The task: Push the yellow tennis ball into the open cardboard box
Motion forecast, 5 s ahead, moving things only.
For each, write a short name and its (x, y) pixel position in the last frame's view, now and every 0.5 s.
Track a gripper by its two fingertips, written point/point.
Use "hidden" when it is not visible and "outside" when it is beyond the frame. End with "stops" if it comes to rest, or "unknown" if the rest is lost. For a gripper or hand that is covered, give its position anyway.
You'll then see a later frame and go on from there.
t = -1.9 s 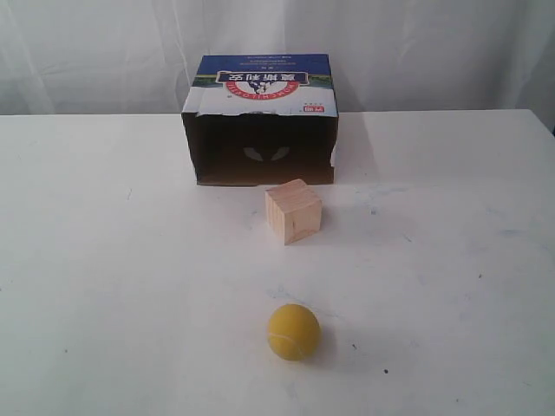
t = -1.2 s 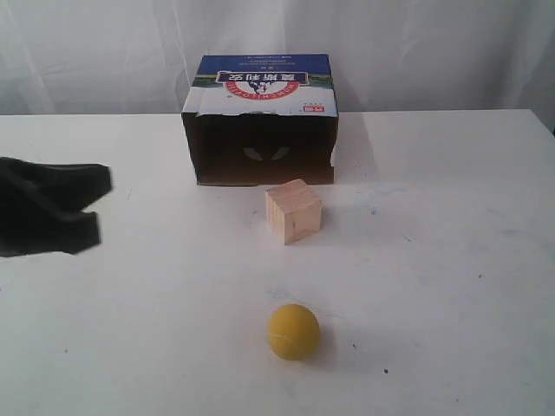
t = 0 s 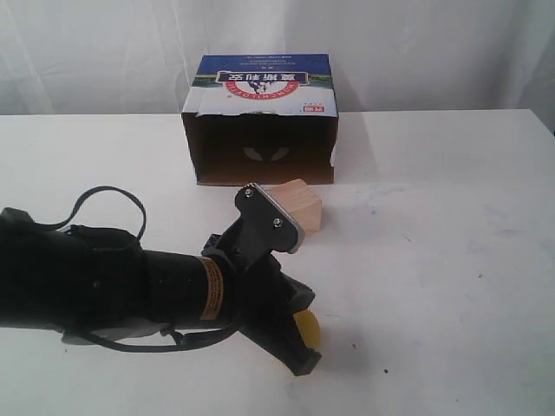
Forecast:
yellow tennis ball: (294, 332) (294, 334) (272, 331) (221, 323) (176, 314) (131, 304) (132, 303) (137, 304) stops
robot's left gripper: (308, 299)/(310, 302) (316, 311)/(318, 314) (287, 314)/(289, 317) (181, 258)/(183, 261) (105, 276)/(107, 279) (113, 279)/(116, 282) (147, 269)/(149, 271) (164, 271)/(166, 273) (150, 244)/(152, 246) (72, 295)/(76, 296) (57, 333)/(60, 335)

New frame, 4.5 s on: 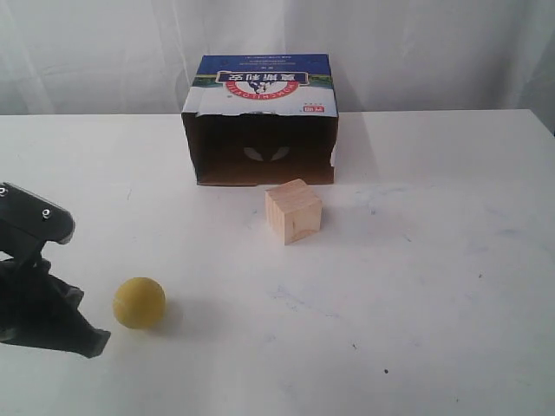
yellow tennis ball: (139, 302) (137, 302) (135, 303) (134, 303) (137, 303) (134, 303) (135, 303) (135, 302) (181, 254) (280, 148) (258, 116)
robot's left gripper: (72, 295)/(76, 296) (57, 333)/(60, 335) (32, 352)/(36, 354) (71, 372)/(74, 374) (74, 372)/(77, 375) (85, 363)/(88, 365) (96, 349)/(99, 352) (70, 366)/(73, 369) (174, 209)/(180, 213) (152, 109)/(161, 116) (91, 160)/(101, 166)

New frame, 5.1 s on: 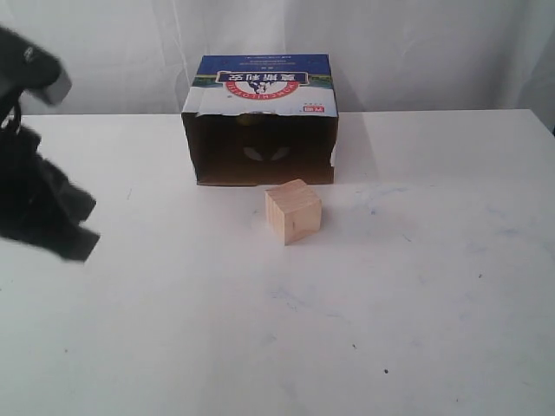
yellow tennis ball: (248, 113) (236, 119) (260, 128) (269, 130) (264, 129) (258, 126) (240, 118) (228, 113) (234, 120) (247, 120) (245, 117)
robot's left gripper: (77, 206)/(88, 212) (76, 318)/(85, 325) (75, 309)/(84, 318) (55, 346)/(64, 356) (7, 382)/(15, 393) (0, 377)/(9, 388) outside/(8, 383) (11, 382)/(18, 396) (9, 379)/(17, 391) outside/(3, 369) outside

